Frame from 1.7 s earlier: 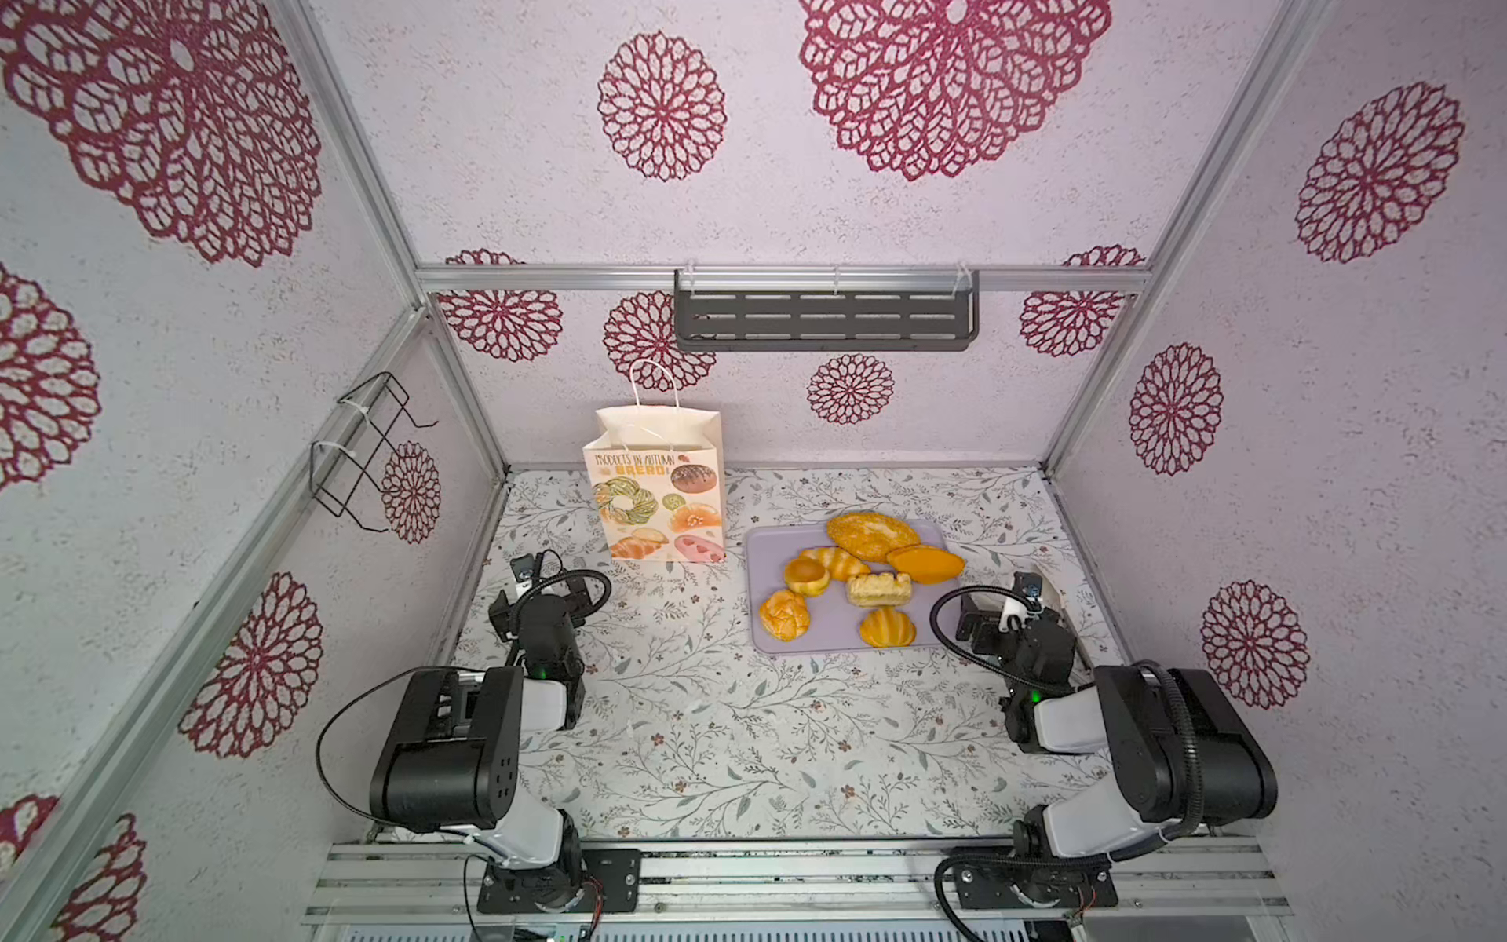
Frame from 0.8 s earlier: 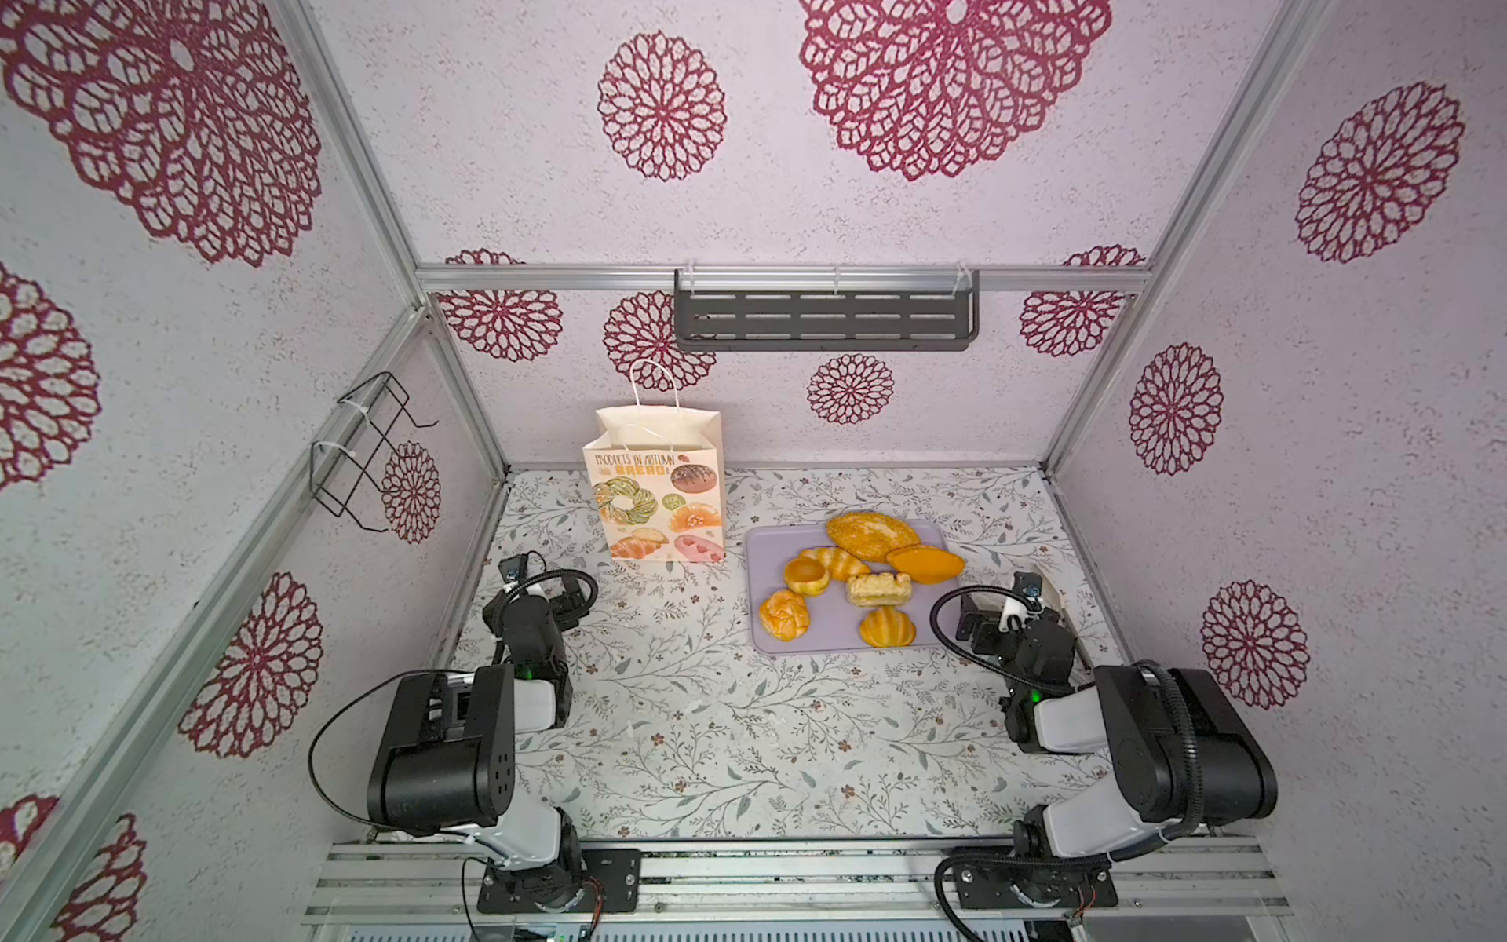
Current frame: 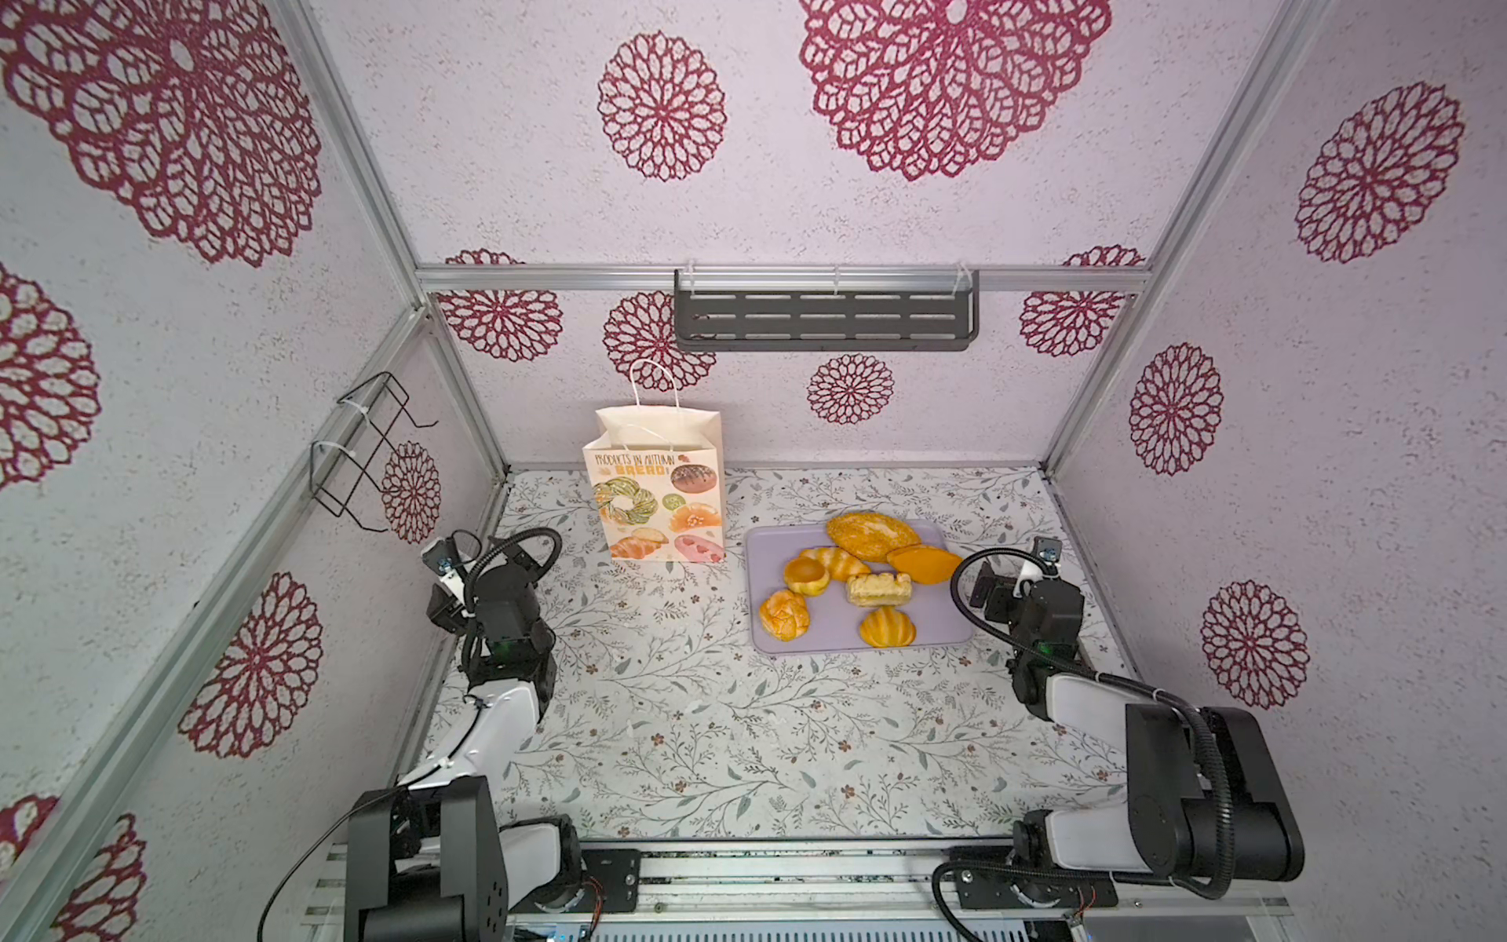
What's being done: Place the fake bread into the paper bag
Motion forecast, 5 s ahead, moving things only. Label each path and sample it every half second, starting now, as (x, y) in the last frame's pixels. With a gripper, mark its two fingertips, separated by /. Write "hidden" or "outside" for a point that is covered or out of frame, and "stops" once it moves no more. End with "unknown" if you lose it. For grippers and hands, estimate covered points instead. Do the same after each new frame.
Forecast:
printed paper bag: (657, 485) (657, 485) (657, 485) (657, 485) (657, 485) (656, 485) (655, 483) (659, 485) (664, 494) (662, 518) (664, 532)
robot's left gripper: (438, 588)/(491, 542) (447, 489)/(503, 448) (492, 426)/(550, 399) (538, 432)/(593, 414) (561, 442)/(618, 430) (566, 439)/(606, 432) (592, 433)/(596, 432) (600, 440)/(602, 439) (600, 458)/(602, 457) (597, 483)/(599, 483) (600, 494)/(602, 494)
robot's right gripper: (985, 566)/(1046, 578) (984, 528)/(1045, 541) (978, 544)/(1039, 556) (980, 549)/(1042, 561) (981, 548)/(1043, 560) (981, 548)/(1044, 560) (981, 551)/(1043, 563) (981, 552)/(1043, 563) (1004, 553)/(1071, 567) (1021, 543)/(1094, 552) (1015, 559)/(1087, 549)

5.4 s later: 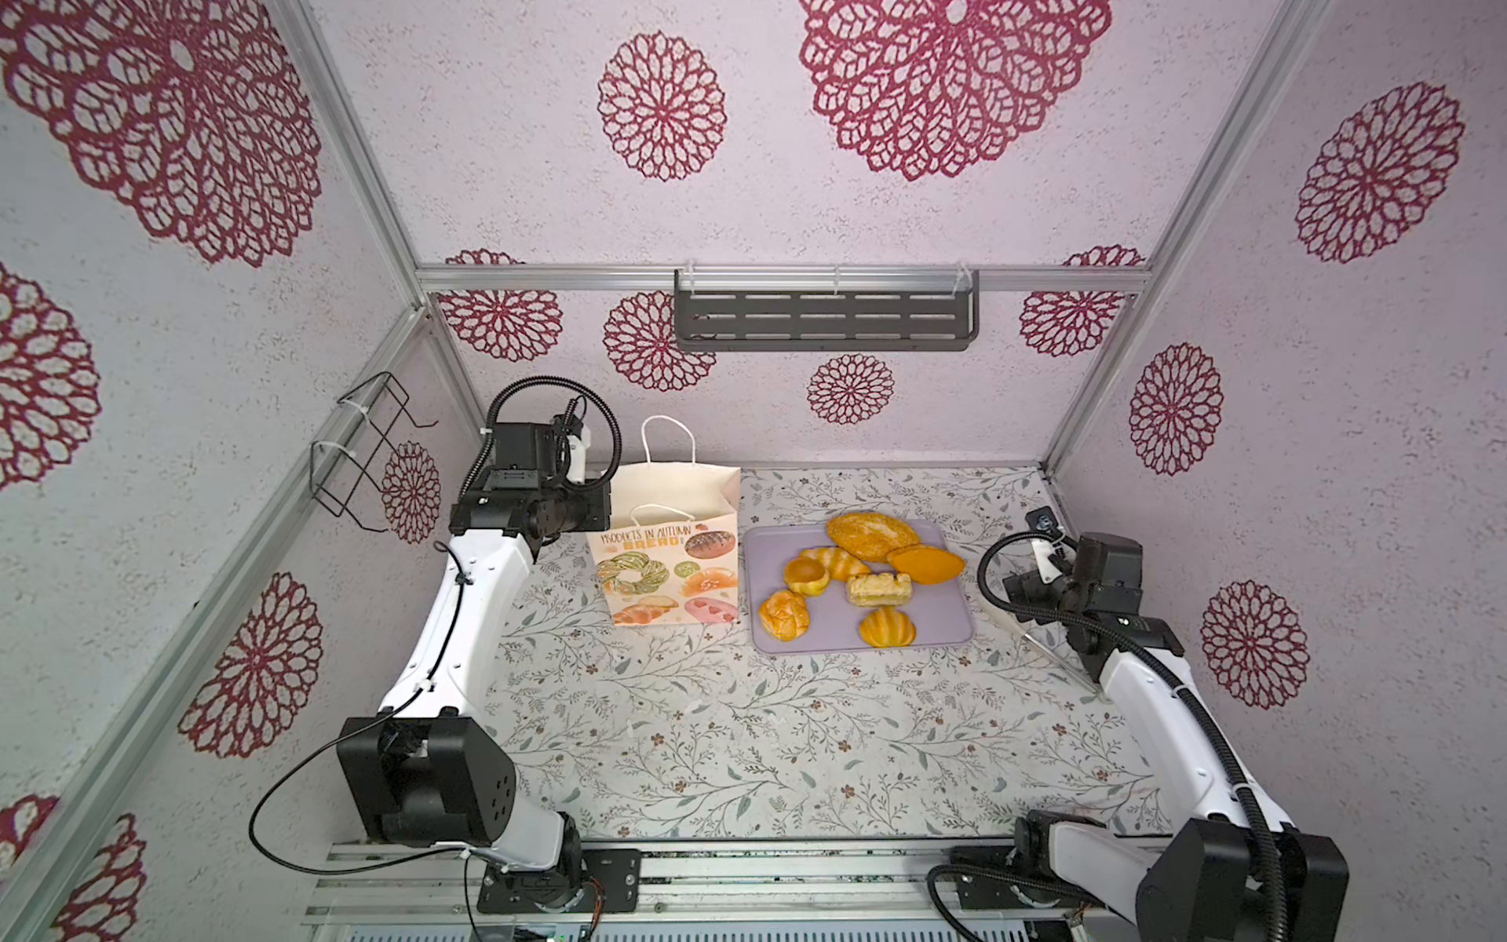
robot's left gripper: (603, 501)/(605, 501) (574, 496)/(609, 493) (553, 505)/(614, 491) (539, 495)/(601, 476) (533, 482)/(596, 461) (534, 485)/(596, 463) (534, 485)/(597, 463) (537, 494)/(599, 473) stops
robot's right gripper: (1016, 582)/(1082, 561) (1026, 613)/(1088, 591) (1021, 650)/(1075, 627) (1037, 639)/(1093, 617) (1040, 654)/(1096, 635) (1040, 658)/(1095, 642) (1035, 654)/(1089, 642) (1031, 643)/(1083, 636) (1026, 639)/(1073, 635) (1026, 643)/(1066, 645) (1012, 636)/(1053, 643)

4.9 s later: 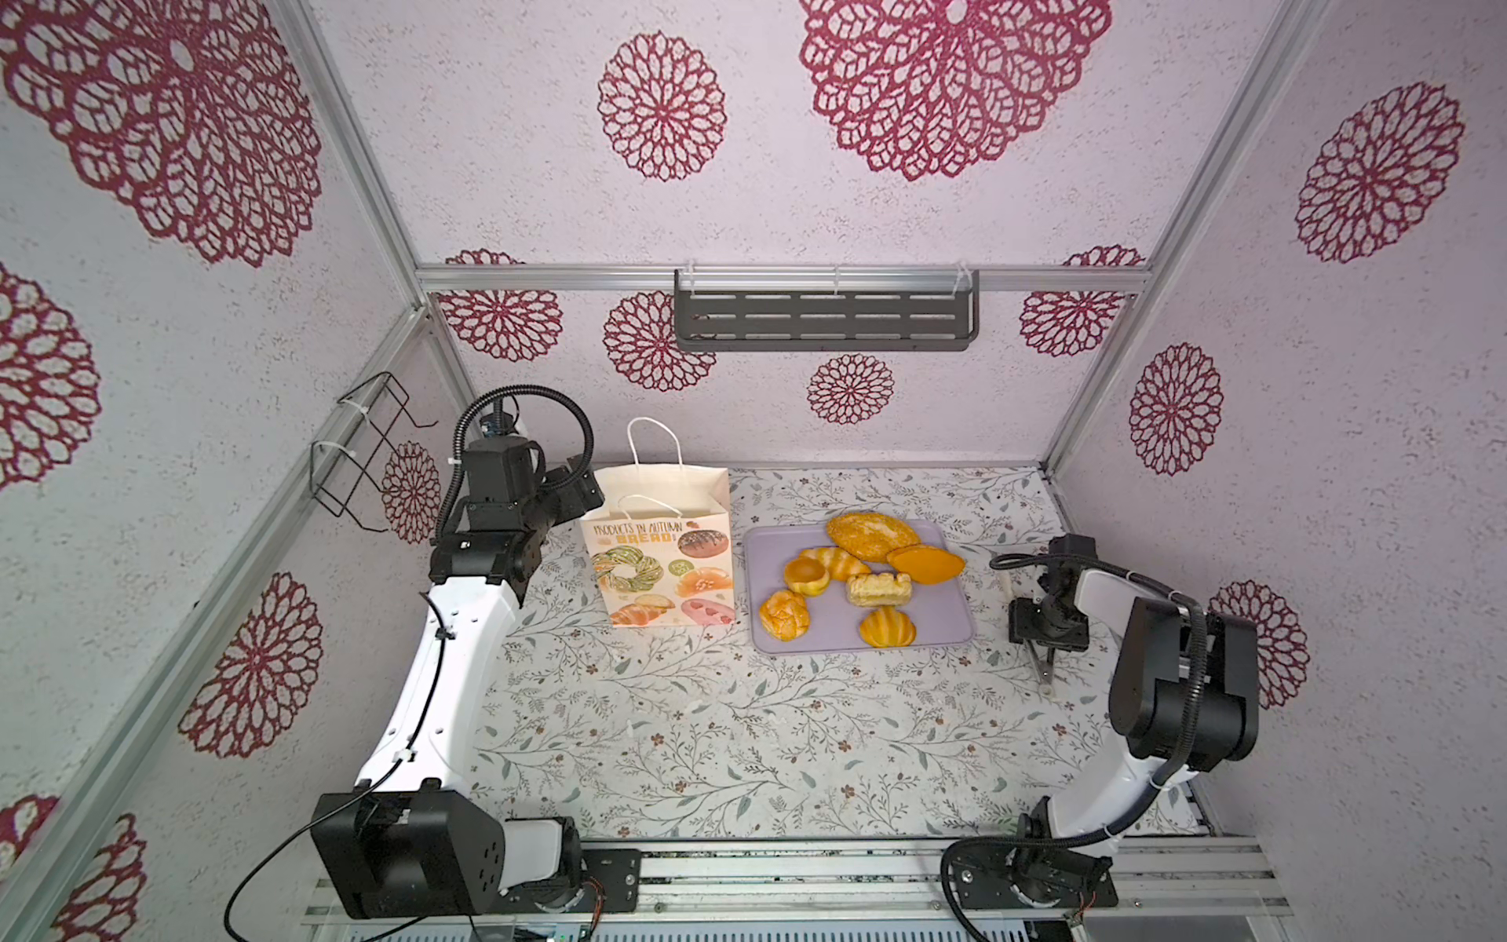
white-tipped metal tongs: (1031, 619) (1029, 617) (1029, 610) (1033, 606) (1035, 604) (1034, 603) (1034, 603) (1031, 603) (1023, 588) (1032, 584) (1009, 591)
robot's right gripper: (1014, 637)/(1055, 643) (1008, 634)/(1050, 647) (1001, 627)/(1049, 645) (1006, 624)/(1053, 642) (1010, 621)/(1051, 637) (1009, 619)/(1048, 634) (1008, 620)/(1047, 633) (1013, 617)/(1037, 625) (1003, 604)/(1026, 616) (1010, 601)/(1034, 613) (988, 608)/(1014, 618)

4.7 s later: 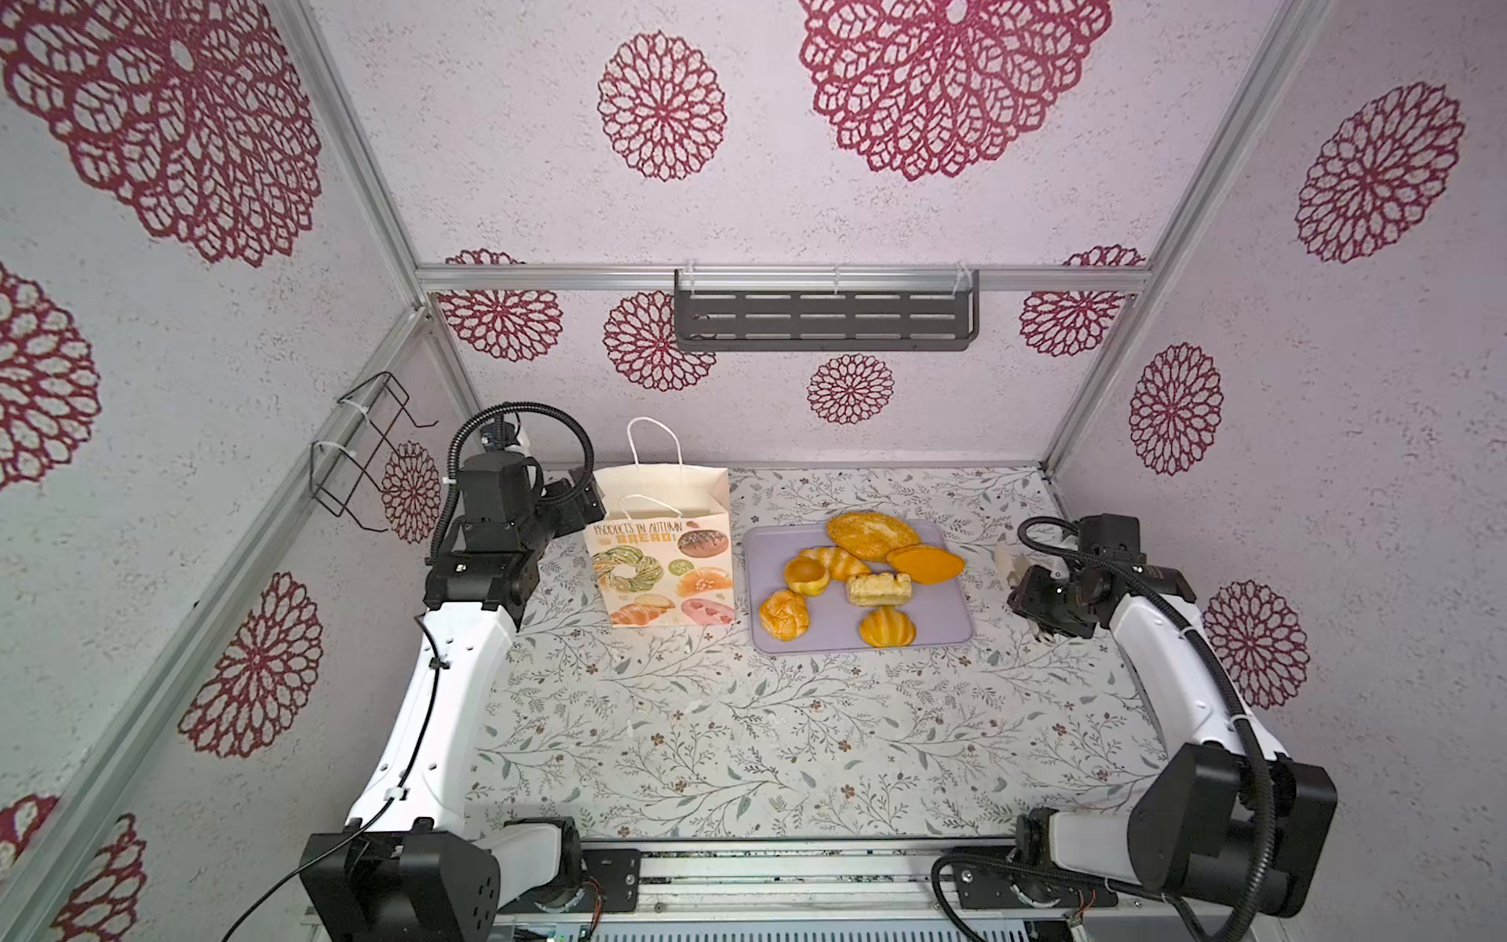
white-tipped metal tongs: (1034, 586) (993, 594) (958, 601) (944, 603) (938, 608) (934, 610) (933, 610) (934, 609) (937, 603) (939, 584) (942, 570)
pale ridged rectangular bread: (878, 589) (878, 589) (878, 589) (878, 589) (878, 589) (877, 589) (875, 588) (874, 586) (874, 577) (877, 555) (878, 541)
robot's right gripper: (1009, 601)/(1034, 612) (972, 615)/(997, 622) (946, 619)/(972, 624) (934, 622)/(961, 630) (929, 625)/(956, 637) (922, 623)/(947, 636) (920, 623)/(938, 633) (918, 622)/(931, 629) (922, 616)/(934, 622) (925, 597)/(938, 603) (928, 586)/(941, 592)

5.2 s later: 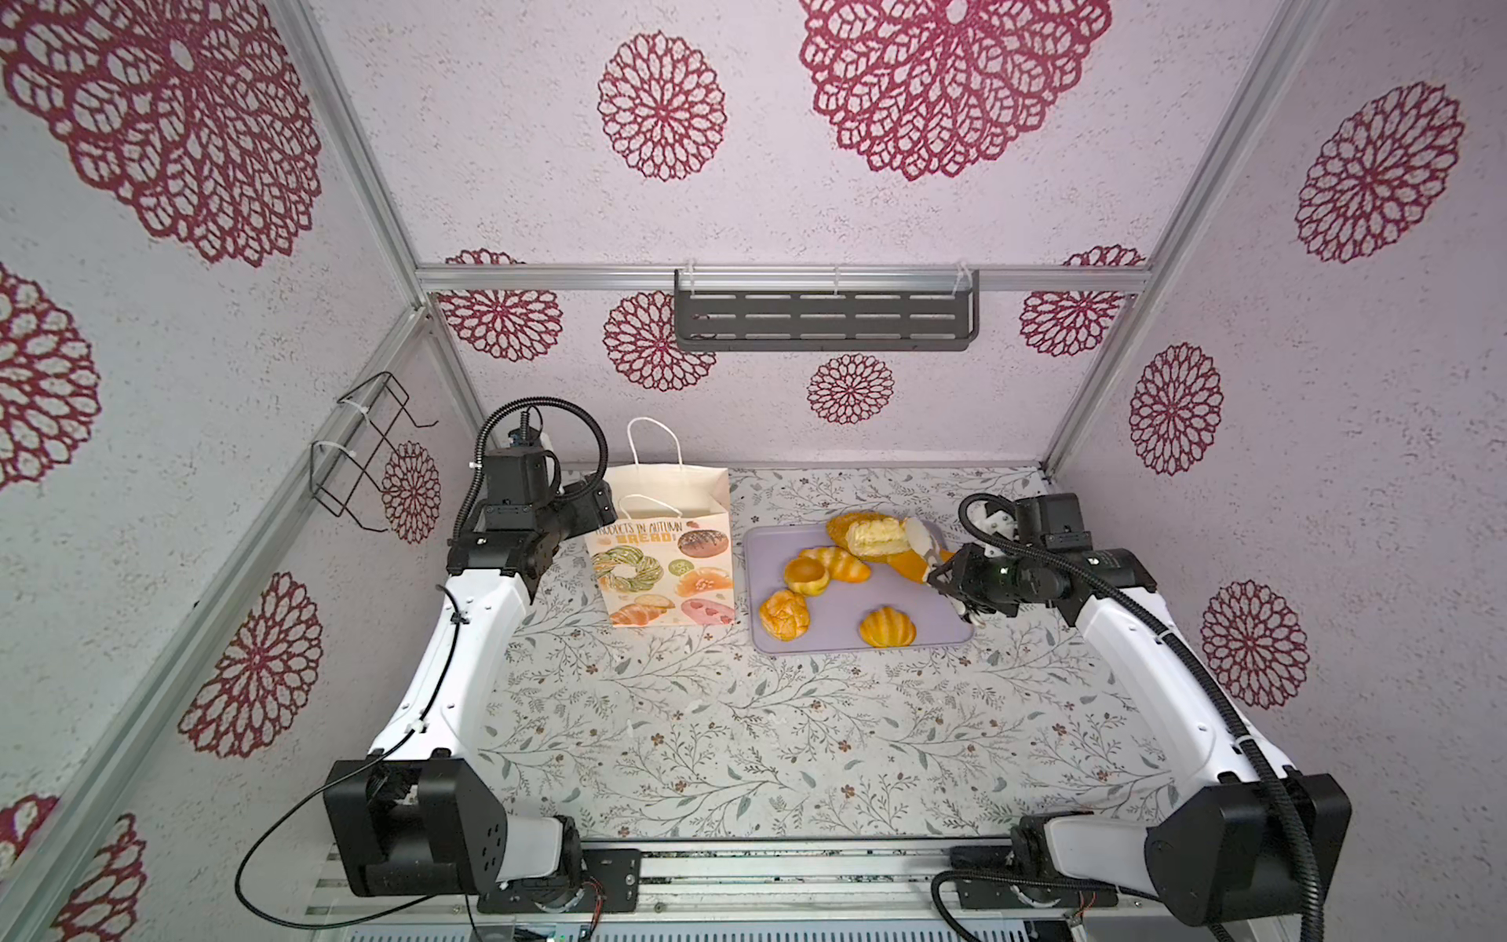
white-tipped metal tongs: (944, 565) (923, 530) (900, 499) (878, 466) (828, 453) (783, 472) (739, 492) (728, 504) (725, 509) (725, 506) (746, 499)
pale ridged rectangular bread: (878, 537) (857, 495) (829, 466) (808, 436) (757, 428) (709, 448) (666, 471) (662, 487) (657, 497) hidden hidden
robot's left gripper: (555, 507)/(608, 489) (571, 504)/(604, 493) (572, 505)/(611, 492) (577, 505)/(614, 492) (591, 501)/(605, 496) stops
robot's right gripper: (929, 579)/(942, 586) (912, 541)/(926, 546) (889, 511)/(903, 515) (868, 481)/(882, 485) (820, 472)/(835, 473) (776, 482)/(792, 481) (737, 511)/(753, 510) (724, 526)/(740, 523) (720, 531)/(740, 528) (720, 528)/(744, 524) (735, 510)/(760, 507)

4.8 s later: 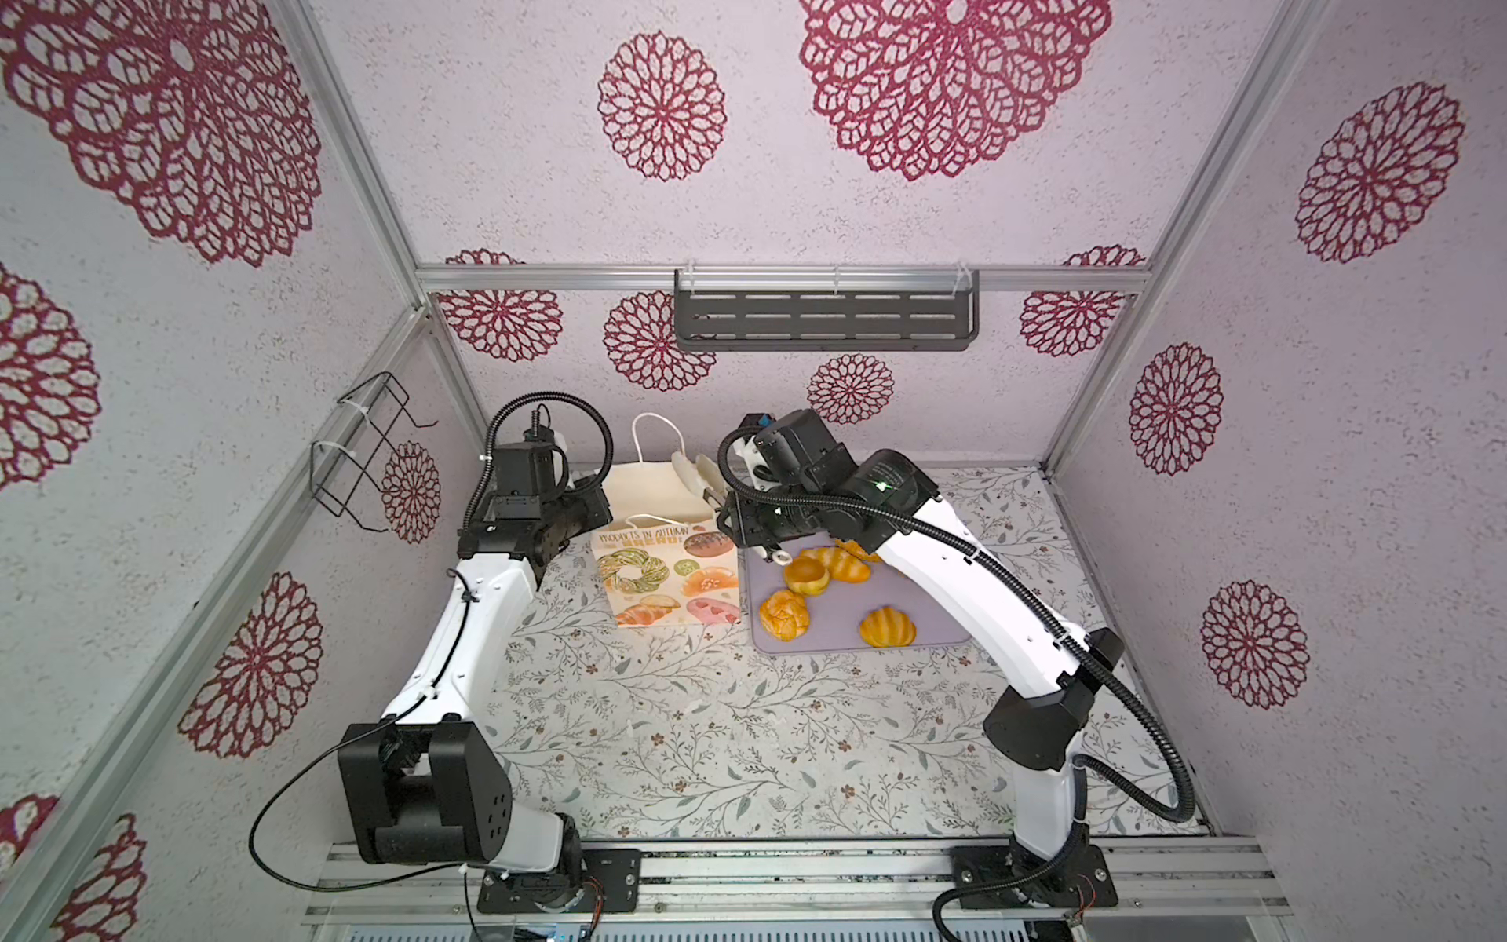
white-tipped metal tongs: (725, 504) (777, 492) (838, 512) (887, 543) (890, 572) (872, 596) (865, 599) (856, 601) (847, 602) stops
robot's right gripper: (722, 521)/(747, 518) (769, 496)/(797, 493) (832, 531)/(862, 531) (892, 557)/(925, 558) (882, 603)/(914, 605) (864, 613)/(894, 620) (852, 610)/(879, 620) (841, 610)/(867, 620) (836, 618)/(861, 628) (828, 619)/(853, 630) (827, 621)/(847, 630)

